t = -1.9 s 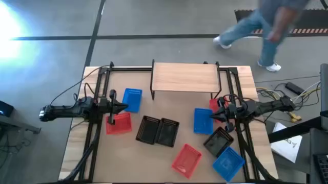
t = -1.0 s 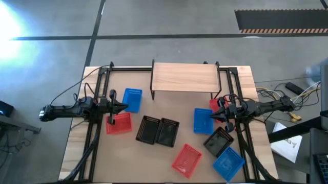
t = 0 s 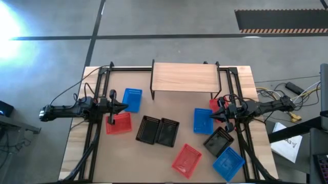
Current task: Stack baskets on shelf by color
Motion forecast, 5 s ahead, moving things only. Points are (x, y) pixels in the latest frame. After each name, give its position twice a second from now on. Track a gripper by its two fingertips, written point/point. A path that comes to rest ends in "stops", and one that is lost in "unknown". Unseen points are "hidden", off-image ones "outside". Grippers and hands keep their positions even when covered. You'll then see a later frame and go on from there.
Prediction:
blue plastic basket: (203, 121) (203, 121) (203, 121) (203, 121) (202, 121) (193, 118) (185, 115) (177, 109) (170, 92) (163, 75) (163, 75)
robot's right gripper: (208, 117)/(208, 117) (208, 117)/(208, 117) (209, 117)/(209, 117) (204, 115)/(204, 115) (199, 119)/(199, 116) (200, 136)/(201, 131) (198, 134)/(198, 134) (173, 114)/(173, 114) (163, 85)/(163, 85) (161, 85)/(161, 84) (159, 89)/(160, 85)

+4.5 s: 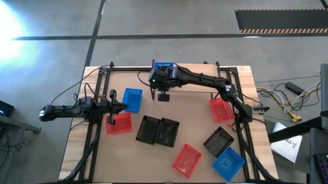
black plastic basket: (167, 132) (167, 132) (167, 132) (167, 132) (168, 133) (168, 134) (179, 102) (186, 76) stops
robot's right gripper: (161, 85)/(161, 84) (159, 89)/(160, 85) (160, 143)/(160, 140) (163, 148)/(164, 141) (165, 145)/(165, 140) (170, 148)/(170, 148) (184, 112)/(184, 112) (186, 85)/(186, 85) (186, 85)/(186, 83) (185, 92)/(185, 88) (191, 135)/(191, 133)

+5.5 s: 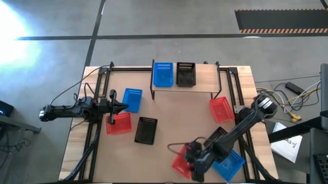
red plastic basket: (187, 160) (187, 159) (187, 158) (188, 151) (191, 141) (200, 106) (215, 74) (209, 77) stops
robot's right gripper: (187, 171)/(187, 163) (181, 183)/(181, 173) (184, 178)/(184, 169) (186, 165)/(186, 162) (193, 155)/(193, 155) (203, 121)/(203, 121) (215, 88)/(215, 88) (212, 87)/(212, 87) (211, 85)/(211, 85) (210, 84)/(210, 79) (207, 107)/(208, 105)

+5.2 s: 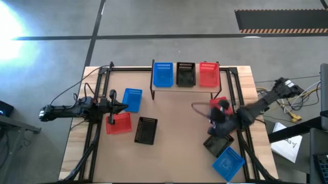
blue plastic basket: (229, 164) (229, 164) (229, 164) (229, 164) (224, 164) (199, 173) (163, 139) (157, 80) (163, 66) (165, 66) (166, 70)
robot's right gripper: (207, 118)/(207, 117) (213, 134)/(213, 134) (216, 158)/(220, 152) (220, 175)/(224, 169) (222, 179)/(222, 179) outside (169, 151)/(169, 151) (163, 92)/(163, 92) (167, 74)/(167, 74) (166, 77)/(166, 77) (168, 80)/(168, 80)

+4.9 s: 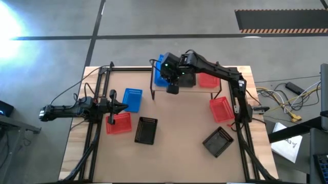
black plastic basket: (146, 131) (146, 131) (146, 131) (146, 131) (146, 131) (148, 130) (152, 128) (157, 125) (172, 103) (190, 72) (189, 71)
robot's left gripper: (128, 106)/(128, 106) (128, 106)/(128, 106) (128, 106)/(128, 106) (128, 106)/(128, 106) (128, 106)/(128, 106) (128, 106)/(128, 106) (128, 106)/(128, 106) (129, 107)/(129, 107) (132, 109)/(132, 109) stops
robot's right gripper: (168, 80)/(168, 80) (168, 81)/(168, 77) (171, 98)/(171, 94) (187, 123)/(187, 122) (185, 131)/(185, 131) (155, 144)/(154, 138) (145, 143)/(145, 138) (150, 138)/(150, 138) (175, 117)/(175, 117) (185, 85)/(185, 85) (188, 83)/(188, 83)

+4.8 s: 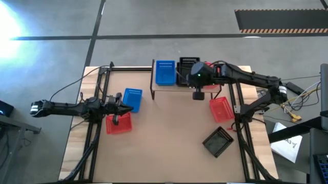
black plastic basket: (218, 142) (218, 142) (218, 142) (218, 142) (218, 142) (218, 142) (218, 142) (214, 142) (196, 139) (180, 109) (184, 72)
robot's right gripper: (189, 82)/(189, 82) (187, 81)/(187, 81) (185, 80)/(186, 75) (185, 96)/(185, 92) (188, 129)/(188, 127) (203, 147)/(204, 145) (208, 153)/(211, 149) (210, 153)/(212, 151) (193, 160)/(193, 160) (182, 118)/(182, 118) (188, 82)/(188, 82)

